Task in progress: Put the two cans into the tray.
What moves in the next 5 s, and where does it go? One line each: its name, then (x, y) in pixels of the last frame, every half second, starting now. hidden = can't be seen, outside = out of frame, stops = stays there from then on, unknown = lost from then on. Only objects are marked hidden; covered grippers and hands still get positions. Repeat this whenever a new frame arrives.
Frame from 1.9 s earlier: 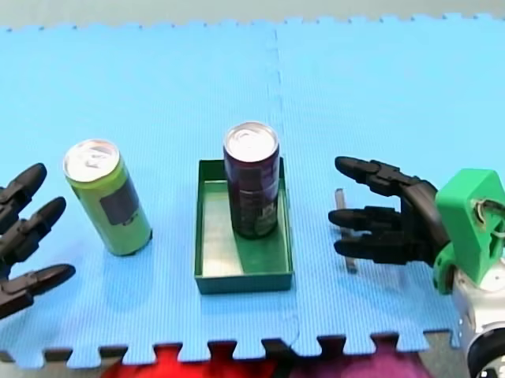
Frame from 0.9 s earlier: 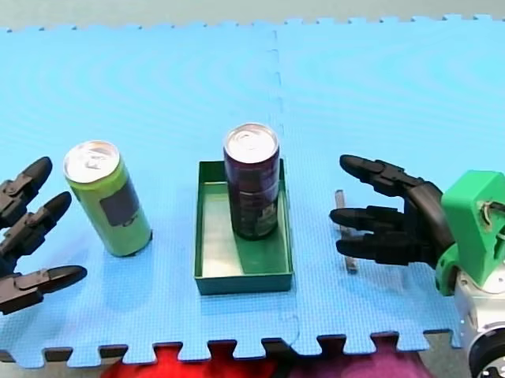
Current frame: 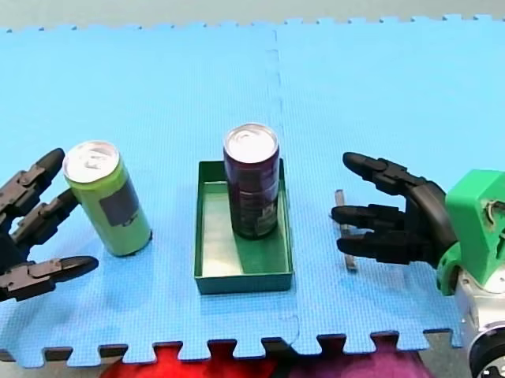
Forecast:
green can with gray band: (108, 198) (108, 198) (108, 198) (108, 198) (108, 198) (108, 198) (108, 198) (109, 197) (112, 197) (114, 196) (117, 192)
robot's left hand: (79, 219) (85, 210) (90, 204) (96, 195) (105, 192) (110, 192) (110, 190) (112, 186) (117, 181) (123, 180) (137, 187)
robot's right hand: (332, 225) (333, 225) (334, 225) (334, 225) (335, 223) (337, 222) (338, 221) (339, 220) (339, 219) (341, 217) (349, 213)

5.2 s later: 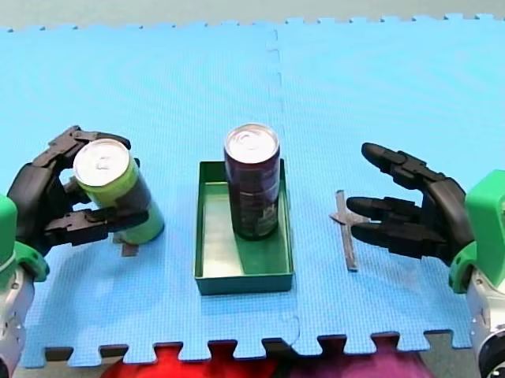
green can with gray band: (118, 191) (113, 180) (113, 177) (121, 182) (126, 190) (126, 183) (126, 171) (134, 163) (151, 165) (161, 169) (171, 171)
robot's left hand: (142, 181) (135, 167) (135, 165) (146, 171) (152, 182) (157, 177) (156, 168) (174, 160) (188, 162) (193, 165) (204, 169)
robot's right hand: (348, 213) (352, 209) (353, 209) (349, 211) (342, 214) (336, 218) (334, 220) (335, 222) (335, 223) (337, 220) (337, 219)

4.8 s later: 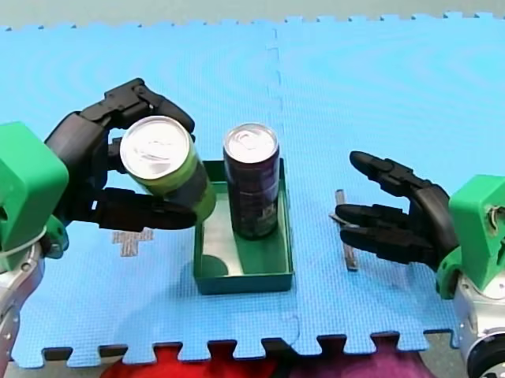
green can with gray band: (167, 172) (179, 170) (184, 169) (187, 186) (186, 190) (190, 193) (192, 195) (196, 206) (198, 208) (200, 209) (199, 223)
robot's left hand: (201, 169) (213, 168) (217, 168) (220, 187) (220, 190) (221, 192) (222, 193) (229, 207) (231, 208) (232, 210) (231, 225)

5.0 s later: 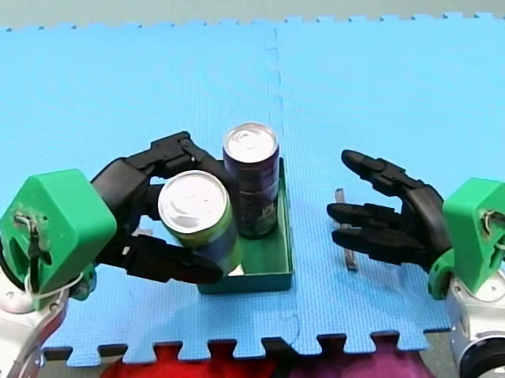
green can with gray band: (200, 223) (195, 225) (194, 225) (199, 216) (205, 212) (205, 215) (204, 219) (204, 222) (204, 221) (204, 212) (204, 208)
robot's left hand: (231, 224) (226, 227) (225, 227) (231, 217) (235, 212) (234, 214) (231, 219) (230, 223) (229, 222) (228, 216) (228, 210)

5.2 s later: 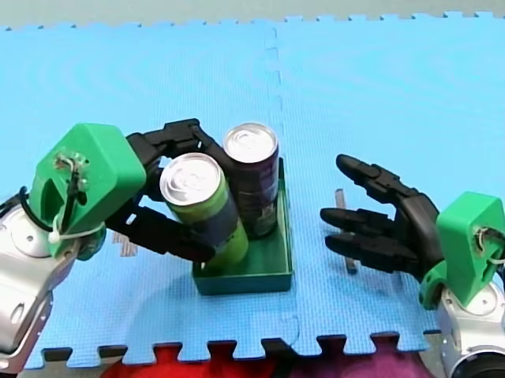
green can with gray band: (204, 209) (204, 220) (204, 225) (204, 225) (206, 227) (207, 228) (205, 224) (201, 213) (198, 209) (196, 210) (205, 204)
robot's left hand: (227, 213) (225, 224) (223, 229) (223, 231) (218, 234) (216, 235) (216, 234) (211, 221) (187, 199) (186, 202) (198, 211)
robot's right hand: (322, 224) (323, 226) (322, 228) (321, 232) (319, 234) (317, 233) (317, 234) (316, 234) (308, 234) (305, 234) (304, 236)

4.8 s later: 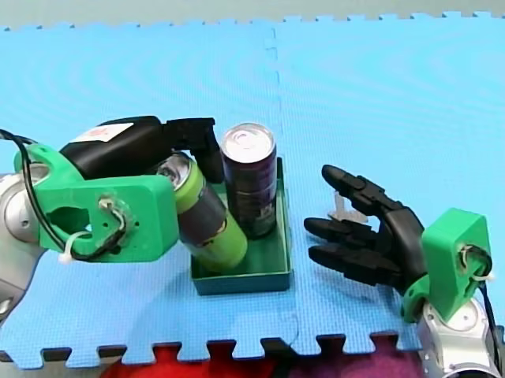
green can with gray band: (195, 210) (226, 191) (228, 169) (221, 173) (193, 202) (130, 195) (112, 161) (120, 149) (148, 159) (163, 168) (178, 173)
robot's left hand: (190, 210) (230, 194) (226, 172) (218, 175) (194, 205) (134, 199) (123, 169) (135, 156) (156, 167) (168, 174) (182, 177)
robot's right hand: (304, 236) (304, 238) (308, 241) (310, 242) (310, 242) (306, 242) (303, 241) (296, 241) (291, 241) (288, 242) (287, 242)

